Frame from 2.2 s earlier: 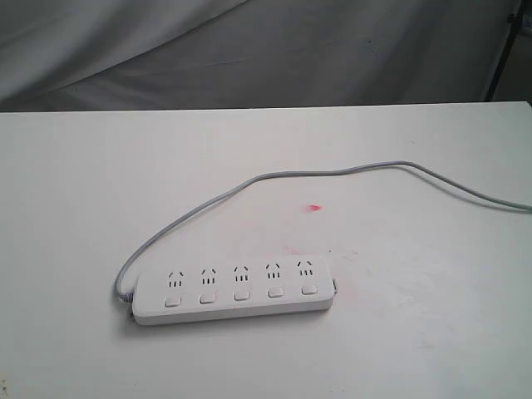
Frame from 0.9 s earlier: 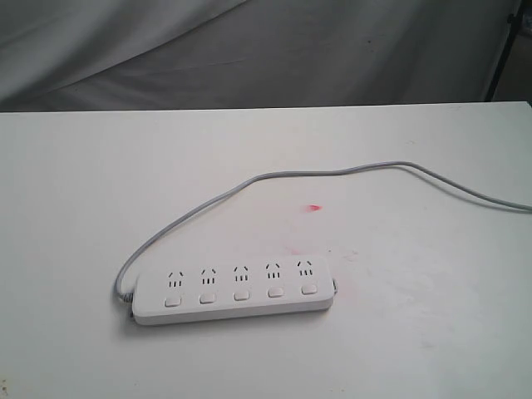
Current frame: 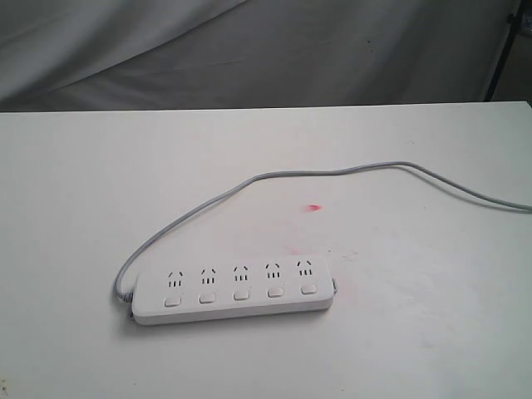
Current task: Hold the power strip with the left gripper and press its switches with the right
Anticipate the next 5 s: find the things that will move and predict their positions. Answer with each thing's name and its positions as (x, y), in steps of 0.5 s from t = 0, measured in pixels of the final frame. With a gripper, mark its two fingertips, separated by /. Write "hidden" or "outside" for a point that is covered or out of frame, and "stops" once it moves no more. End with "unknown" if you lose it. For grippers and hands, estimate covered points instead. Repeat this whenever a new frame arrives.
robot's left gripper: outside outside outside (1, 194)/(1, 194) (14, 185)/(14, 185) outside (52, 229)/(52, 229) (84, 244)/(73, 302) (124, 243)/(115, 302) (142, 258)/(136, 312) (166, 268)/(157, 323)

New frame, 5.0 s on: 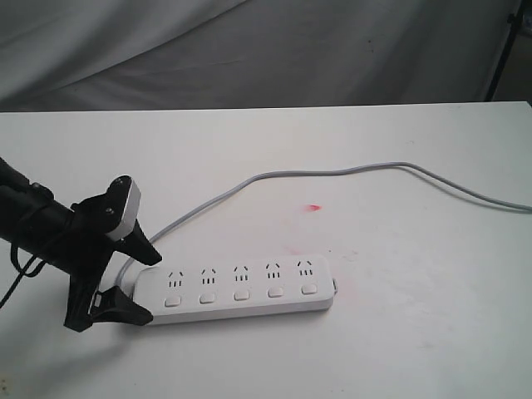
robot's right gripper: outside outside outside outside outside outside outside outside outside outside (377, 60)/(377, 60)

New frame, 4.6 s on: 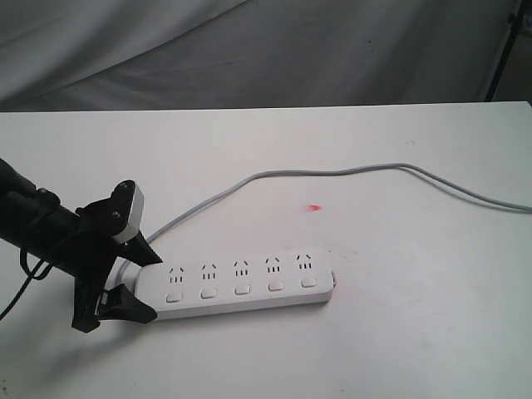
robot's right gripper: outside (340, 70)/(340, 70) (231, 157)/(231, 157) (220, 238)/(227, 182) (193, 279)/(200, 205) (177, 271)/(190, 199) (152, 281)/(164, 210) (154, 288)/(167, 218) (154, 297)/(167, 227) (159, 298)/(169, 227) (166, 299)/(173, 228)

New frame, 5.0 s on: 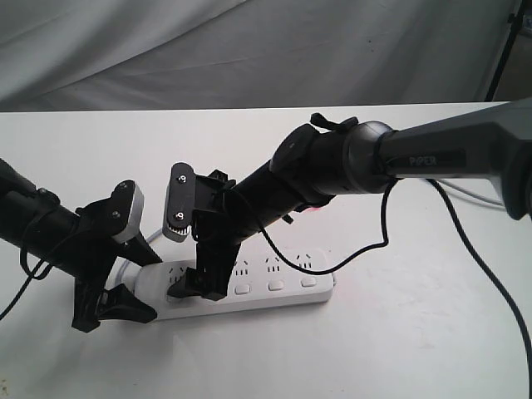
robot's right gripper: (166, 299)/(173, 228) (166, 302)/(173, 231) (164, 307)/(169, 234) (162, 304)/(168, 231) (152, 287)/(161, 212) (185, 284)/(190, 213) (193, 285)/(197, 216) (193, 292)/(198, 223) (196, 294)/(200, 226) (202, 299)/(205, 231) (194, 292)/(199, 222)

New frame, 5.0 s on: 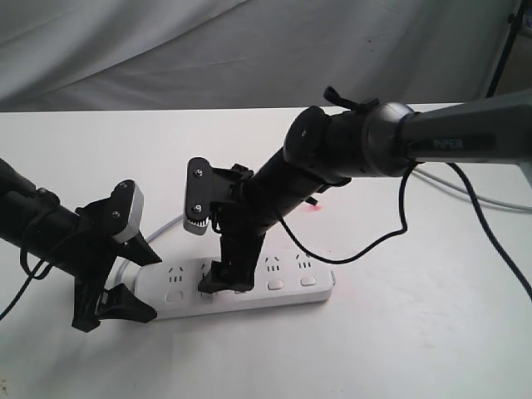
robot's right gripper: (194, 292)/(199, 222) (191, 276)/(196, 205) (209, 281)/(211, 210) (224, 282)/(228, 217) (228, 290)/(232, 225) (231, 294)/(236, 230) (229, 284)/(233, 219) (229, 279)/(234, 213) (258, 273)/(261, 213) (262, 285)/(263, 225) (265, 292)/(265, 232)

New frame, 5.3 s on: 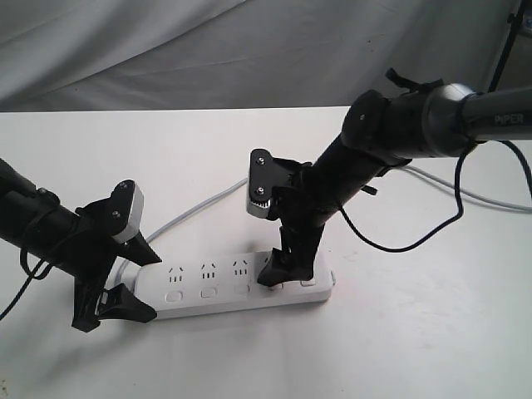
robot's right gripper: (261, 290)/(263, 228) (258, 268)/(259, 201) (287, 265)/(286, 202) (290, 264)/(288, 201) (295, 279)/(292, 218) (296, 283)/(295, 223) (299, 285)/(300, 224) (298, 272)/(299, 208) (290, 233)/(297, 166) (286, 203)/(296, 148) (273, 192)/(276, 168)

